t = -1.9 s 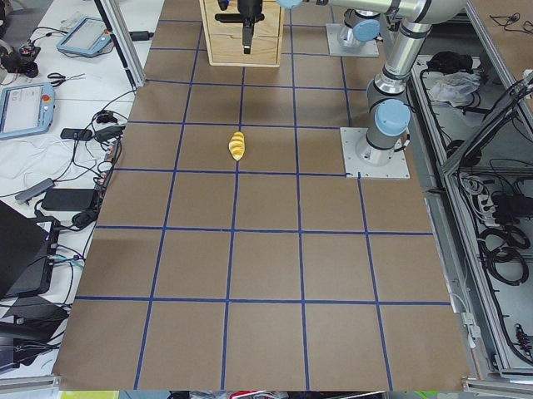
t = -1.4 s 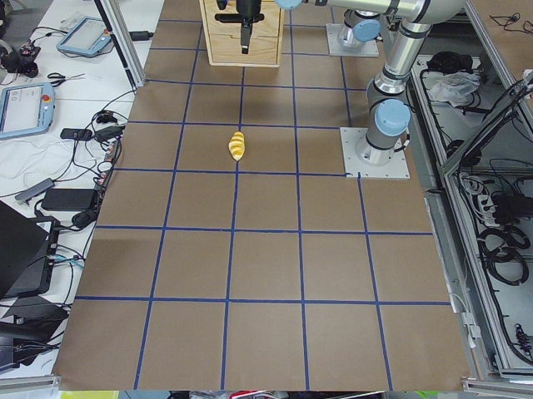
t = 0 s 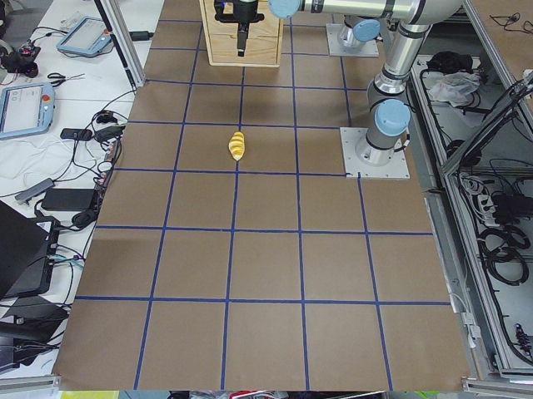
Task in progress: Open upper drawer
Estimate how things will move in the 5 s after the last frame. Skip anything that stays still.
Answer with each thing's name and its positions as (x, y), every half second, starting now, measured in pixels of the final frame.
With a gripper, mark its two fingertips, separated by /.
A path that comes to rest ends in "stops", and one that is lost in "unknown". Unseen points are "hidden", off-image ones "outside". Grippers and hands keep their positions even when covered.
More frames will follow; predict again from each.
robot's left gripper: (241, 56)/(243, 40) (240, 37)/(240, 17) (238, 33)/(237, 12) (238, 38)/(236, 18) (243, 37)/(241, 17) (244, 39)/(242, 20) (244, 40)/(242, 21) (243, 43)/(243, 24) (243, 47)/(243, 28) (240, 49)/(241, 30) (236, 53)/(236, 35)

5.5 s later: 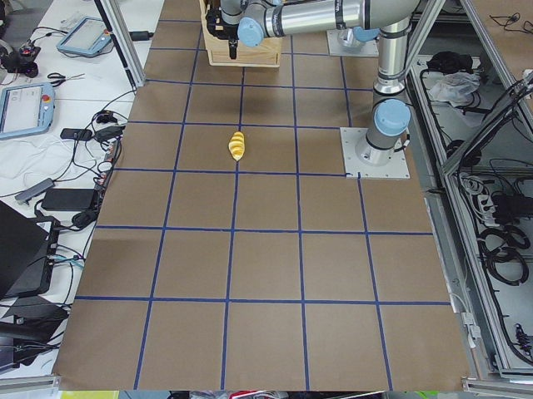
wooden upper drawer with black handle: (242, 21) (241, 24) (241, 26) (241, 29) (240, 32) (240, 35) stops
robot's left gripper: (234, 59)/(235, 40) (234, 63)/(235, 44) (236, 64)/(236, 46) (235, 68)/(236, 49) (236, 71)/(237, 53) (235, 74)/(236, 56) (235, 73)/(235, 54) (241, 69)/(242, 50) (249, 60)/(251, 43) (247, 59)/(249, 42) (245, 59)/(247, 42)

